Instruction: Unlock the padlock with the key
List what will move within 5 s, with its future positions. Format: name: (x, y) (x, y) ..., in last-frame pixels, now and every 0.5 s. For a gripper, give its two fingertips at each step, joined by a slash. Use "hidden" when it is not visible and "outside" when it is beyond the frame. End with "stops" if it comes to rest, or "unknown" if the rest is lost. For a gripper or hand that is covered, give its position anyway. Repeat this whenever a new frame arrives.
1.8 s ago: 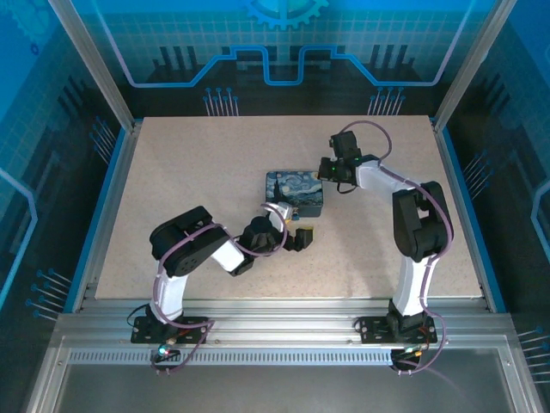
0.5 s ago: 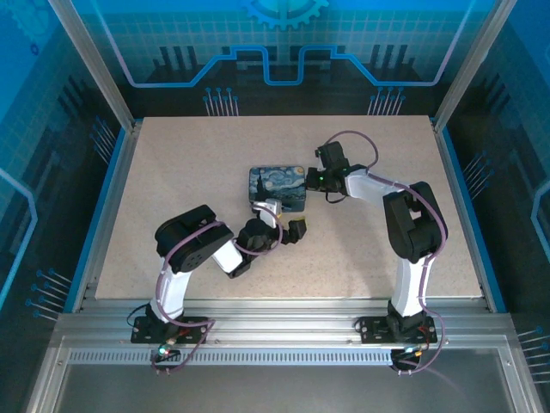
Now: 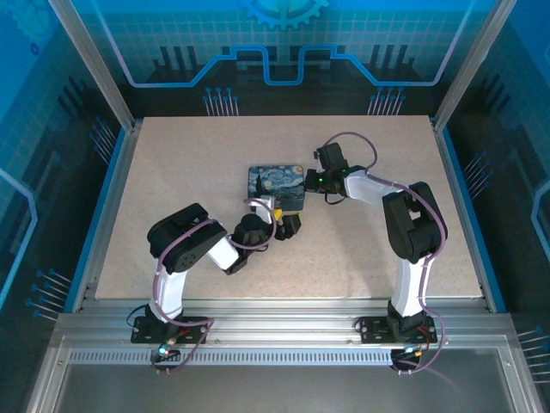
Starry Night tin box: (276, 188) (275, 188) (275, 188) (274, 187) (271, 186) (268, 185) (267, 184) stops
small blue padlock: (277, 208) (276, 207) (275, 208) (275, 209) hidden hidden hidden hidden (266, 201) stops
small silver key: (302, 185) (302, 185) (301, 184) (300, 184) (298, 185) (296, 185) (294, 185) (293, 186) (292, 186) (291, 187) (293, 191)
robot's left gripper: (281, 211)/(298, 214) (280, 212)/(294, 213) (269, 216)/(289, 218) (270, 213)/(293, 218) (270, 210)/(294, 216) (263, 210)/(288, 215) (272, 205)/(296, 211) (267, 204)/(286, 206) (271, 204)/(284, 205) (273, 205)/(283, 205) (274, 207)/(278, 206)
robot's right gripper: (309, 183)/(309, 183) (308, 184)/(308, 184) (308, 185)/(309, 185) (306, 182)/(307, 182) (302, 183)/(303, 183) (302, 183)/(302, 183) (300, 183)/(300, 183) (298, 183)/(298, 183) (298, 183)/(298, 183) (297, 185)/(298, 185) (297, 188)/(298, 188)

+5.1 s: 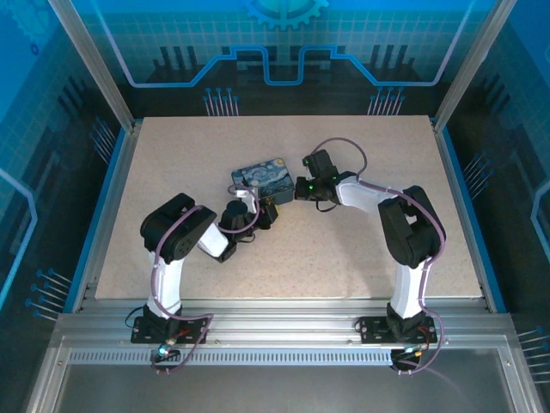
Starry Night tin box: (264, 184) (267, 185) (271, 186) (274, 187) (276, 186) (277, 185) (278, 184) (278, 183) stops
small blue padlock: (269, 204) (273, 205) (277, 205) (281, 206) (282, 205) (284, 204) stops
small silver key: (293, 192) (301, 200) (308, 208) (313, 215) (303, 218) (297, 216) (293, 215) stops
robot's left gripper: (274, 207)/(276, 207) (272, 214)/(274, 213) (277, 215)/(279, 214) (283, 210)/(284, 209) (284, 210)/(286, 209) (286, 208)/(287, 207) (287, 208)/(288, 207) (288, 207)/(289, 206) stops
robot's right gripper: (299, 191)/(299, 191) (307, 194)/(307, 194) (317, 208)/(318, 208) (316, 216)/(317, 216) (306, 220)/(306, 220) (298, 219)/(299, 219) stops

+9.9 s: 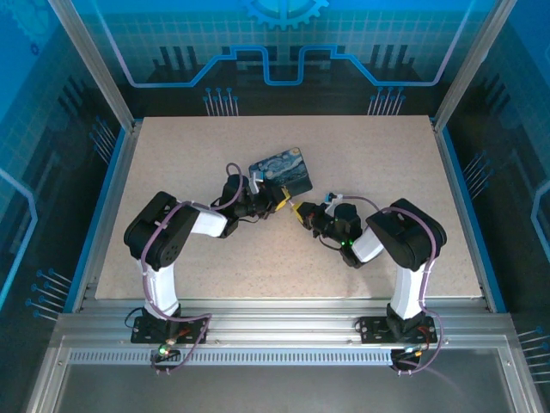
Starry Night tin box: (280, 176) (279, 174) (279, 173) (283, 180) (286, 185) (287, 187) stops
small blue padlock: (284, 195) (283, 194) (283, 194) (286, 200) (289, 205) stops
robot's left gripper: (288, 198)/(289, 197) (287, 196)/(288, 195) (286, 197)/(287, 195) (291, 205)/(292, 203) (289, 210)/(290, 209) (293, 206)/(294, 205) (292, 208)/(293, 206) (293, 206)/(294, 204) (293, 206)/(294, 204) (292, 206)/(293, 205) (285, 216)/(291, 212)
robot's right gripper: (294, 206)/(294, 207) (293, 204)/(293, 204) (290, 201)/(290, 201) (297, 207)/(299, 211) (313, 218)/(319, 221) (304, 220)/(313, 220) (294, 214)/(306, 213) (291, 213)/(301, 211) (294, 212)/(298, 211) (295, 212)/(295, 212) (291, 221)/(292, 221)

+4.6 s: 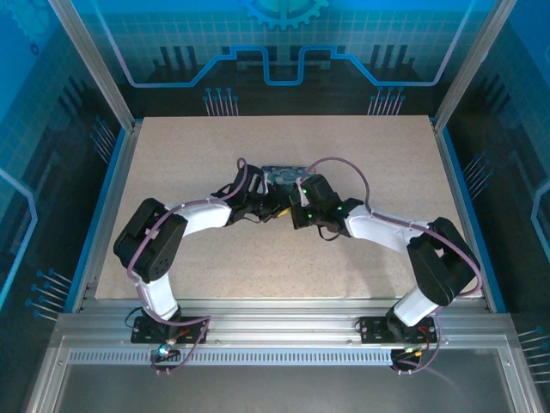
robot's left gripper: (291, 207)/(292, 206) (284, 217)/(291, 211) (276, 216)/(284, 209) (268, 217)/(281, 207) (259, 225)/(279, 212) (253, 228)/(273, 215) (250, 229)/(270, 216) (248, 230)/(268, 216) (241, 226)/(260, 212) stops
robot's right gripper: (294, 213)/(295, 213) (291, 222)/(292, 222) (293, 225)/(294, 225) (297, 224)/(297, 224) (297, 225)/(297, 224) (293, 223)/(293, 223) (294, 222)/(294, 221) (287, 216)/(288, 216) (284, 220)/(284, 219) (295, 216)/(296, 216) (334, 198)/(334, 197)

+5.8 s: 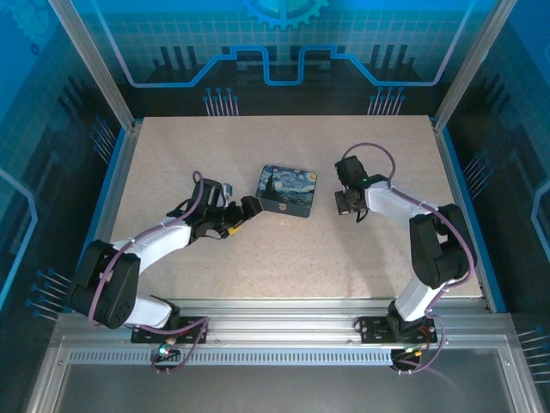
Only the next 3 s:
robot's left gripper: (241, 225)/(260, 210) (238, 223)/(258, 209) (214, 205)/(241, 197) (183, 193)/(212, 190) (180, 192)/(209, 191) stops
robot's right gripper: (351, 203)/(351, 203) (351, 201)/(362, 200) (348, 196)/(379, 195) (359, 201)/(392, 200) (359, 199)/(390, 197) (358, 194)/(387, 191) (357, 194)/(386, 191)

